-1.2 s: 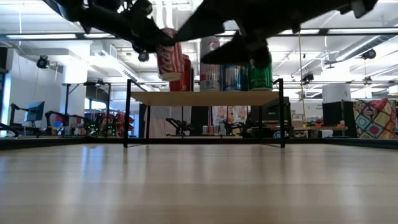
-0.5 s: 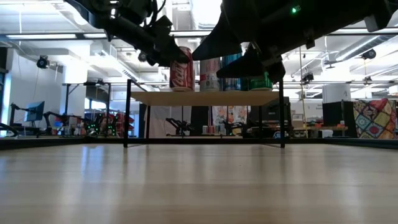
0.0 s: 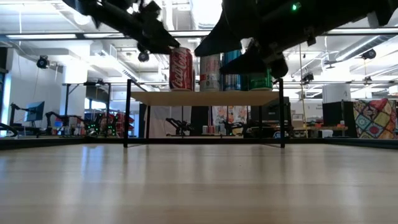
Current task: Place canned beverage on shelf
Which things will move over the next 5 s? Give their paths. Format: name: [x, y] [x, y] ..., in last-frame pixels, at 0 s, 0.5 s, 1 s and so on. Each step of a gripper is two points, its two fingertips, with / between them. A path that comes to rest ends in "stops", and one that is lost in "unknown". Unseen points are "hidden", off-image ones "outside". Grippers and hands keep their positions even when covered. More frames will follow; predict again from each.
robot's left gripper: [175, 54]/[180, 48] [138, 29]/[137, 14] [129, 47]/[125, 35] [121, 38]/[121, 38] [117, 48]/[117, 48] [108, 55]/[108, 55] [106, 61]/[106, 61] [107, 64]/[107, 64] [108, 72]/[108, 72] [111, 73]/[111, 73] [104, 59]/[104, 59]
robot's right gripper: [195, 56]/[218, 72] [242, 17]/[246, 36] [292, 28]/[291, 28] [317, 13]/[317, 13] [310, 21]/[310, 21] [306, 45]/[306, 45] [310, 54]/[310, 54] [309, 55]/[309, 55] [309, 63]/[309, 63] stops

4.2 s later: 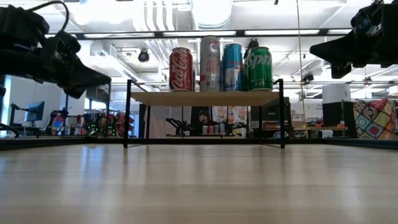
robot's left gripper: [109, 81]/[109, 81] [108, 58]/[108, 58] [104, 58]/[104, 58] [104, 58]/[104, 58] [106, 67]/[106, 67] [107, 70]/[107, 70] stops

